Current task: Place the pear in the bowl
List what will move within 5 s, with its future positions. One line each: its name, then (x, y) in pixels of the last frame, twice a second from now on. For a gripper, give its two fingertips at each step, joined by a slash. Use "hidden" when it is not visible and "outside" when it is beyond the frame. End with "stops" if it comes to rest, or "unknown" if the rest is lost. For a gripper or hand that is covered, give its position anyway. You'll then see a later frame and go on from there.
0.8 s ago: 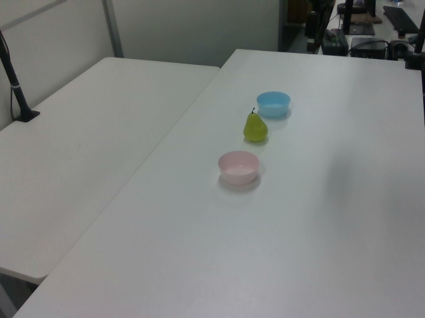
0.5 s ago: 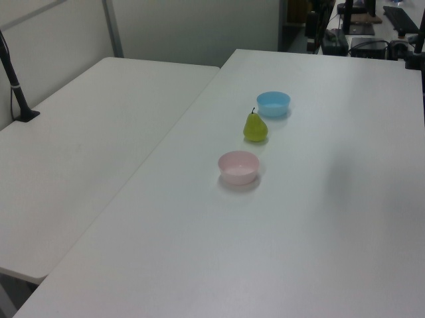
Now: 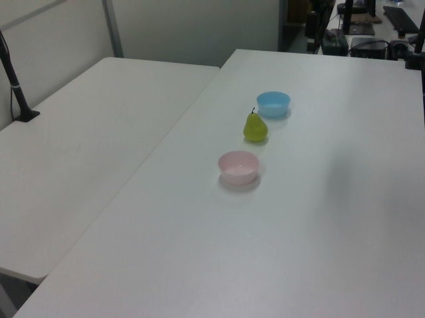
green pear: (256, 129) (256, 129) (256, 129) (256, 129) (256, 129) (255, 129) (254, 130) (253, 127) (253, 111) (248, 111) (243, 125)
gripper: (319, 38)/(311, 51) (318, 37)/(311, 50) (301, 51)/(295, 64) (283, 77)/(277, 90) (264, 106)/(259, 120) (257, 122)/(252, 137) (256, 128)/(252, 139) (256, 128)/(252, 139) (255, 110)/(251, 121) (250, 108)/(244, 119) (245, 123)/(238, 134)

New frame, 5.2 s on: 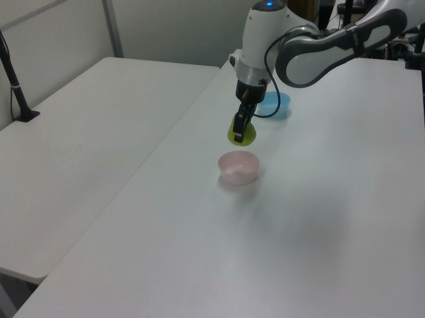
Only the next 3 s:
green pear: (242, 131) (243, 149) (238, 158) (237, 162) stops
gripper: (245, 129)/(238, 140) (246, 146)/(240, 159) (240, 155)/(234, 167) (239, 158)/(233, 172) (239, 147)/(230, 164) (260, 103)/(250, 119) (298, 57)/(288, 72)

